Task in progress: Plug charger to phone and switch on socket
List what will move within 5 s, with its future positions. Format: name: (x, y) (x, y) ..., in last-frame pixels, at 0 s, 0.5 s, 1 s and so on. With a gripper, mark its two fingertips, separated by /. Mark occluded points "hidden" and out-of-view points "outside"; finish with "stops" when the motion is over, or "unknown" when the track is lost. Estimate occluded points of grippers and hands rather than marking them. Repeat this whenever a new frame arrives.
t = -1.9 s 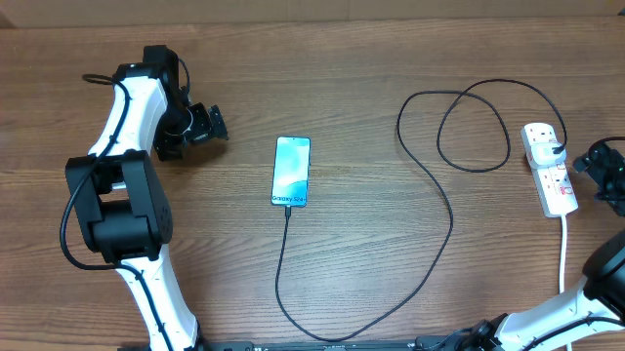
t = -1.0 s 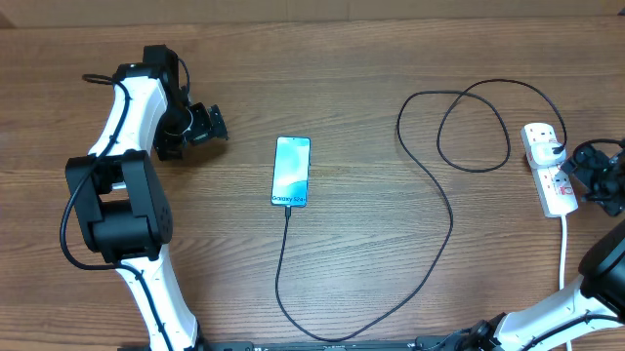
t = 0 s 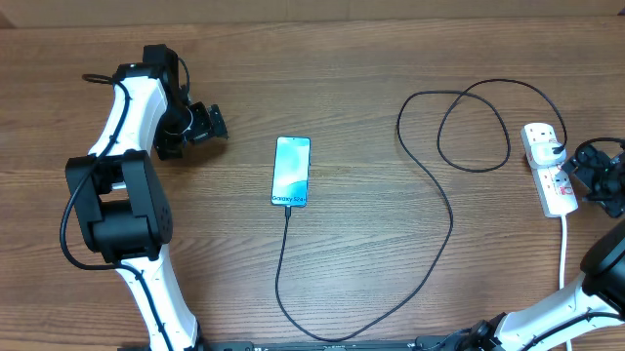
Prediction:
robot's right gripper: (567, 166)/(600, 197) (566, 167)/(600, 199) (567, 166)/(601, 198) (565, 164)/(598, 196) (563, 166)/(595, 198) (561, 168)/(593, 200) (565, 175)/(596, 209) (578, 162)/(608, 197) (568, 163)/(598, 196) (565, 167)/(595, 200) (564, 167)/(594, 200)

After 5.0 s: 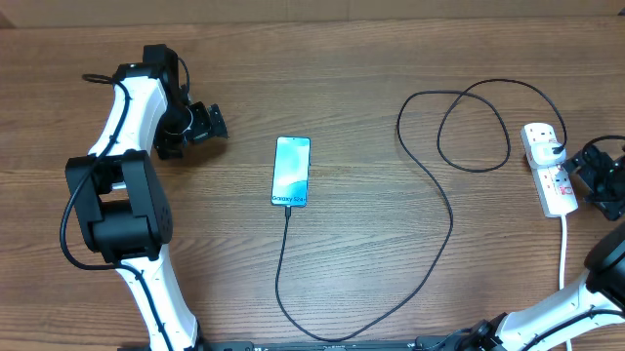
robot's right gripper: (564, 167)/(594, 200) (562, 167)/(593, 200) (561, 167)/(593, 200) (560, 168)/(590, 201) (559, 168)/(591, 200) (560, 168)/(593, 200) (569, 162)/(604, 195) (570, 161)/(605, 193) (562, 168)/(596, 200) (569, 172)/(604, 205) (549, 165)/(586, 193)

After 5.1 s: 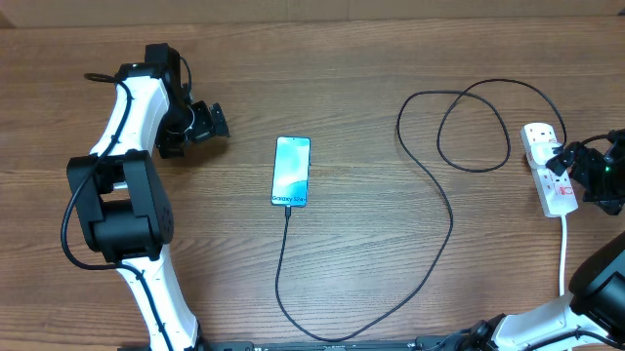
robot's left gripper: (186, 153)/(225, 134) (186, 153)/(224, 134) (186, 153)/(224, 134) (186, 153)/(225, 134) (181, 144)/(221, 125) (147, 100)/(196, 78) (134, 94)/(187, 72) (119, 106)/(174, 83) (152, 147)/(200, 128) (172, 192)/(215, 174) (179, 206)/(221, 190)

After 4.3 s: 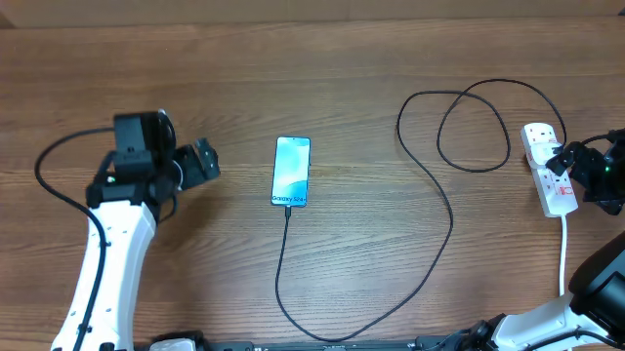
robot's left gripper: (166, 176)/(211, 157) (177, 205)/(219, 187) (182, 206)/(224, 192) (194, 195)/(235, 187) (198, 208)/(238, 203) (199, 220)/(239, 216) (198, 231)/(239, 226) (188, 230)/(231, 224) (180, 214)/(226, 211) (182, 203)/(233, 208) (171, 203)/(224, 207)

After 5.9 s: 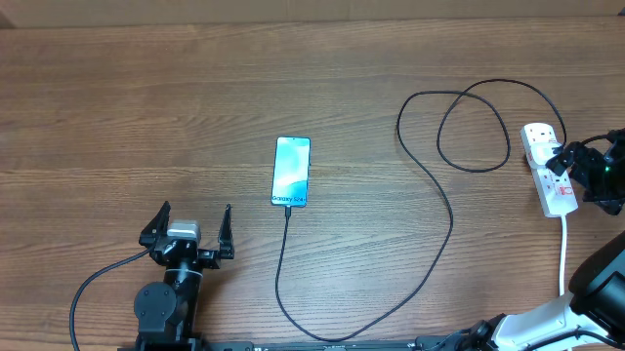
robot's right gripper: (549, 165)/(586, 192) (549, 165)/(586, 192) (549, 165)/(586, 192) (549, 165)/(586, 192) (557, 159)/(596, 186) (582, 141)/outside (583, 141)/outside (551, 176)/(595, 203) (548, 178)/(592, 205) (483, 160)/(532, 169) (464, 161)/(513, 165)

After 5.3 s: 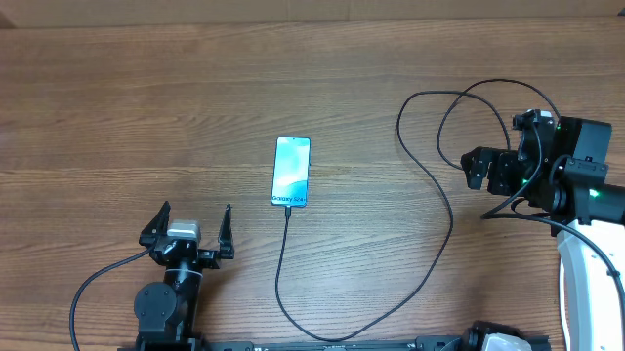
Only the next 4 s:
robot's right gripper: (464, 161)/(513, 165) (456, 173)/(502, 177) (446, 188)/(489, 192) (444, 188)/(487, 192) (443, 184)/(486, 188) (433, 189)/(474, 190) (433, 188)/(473, 188) (431, 195)/(473, 195) (428, 200)/(468, 198)

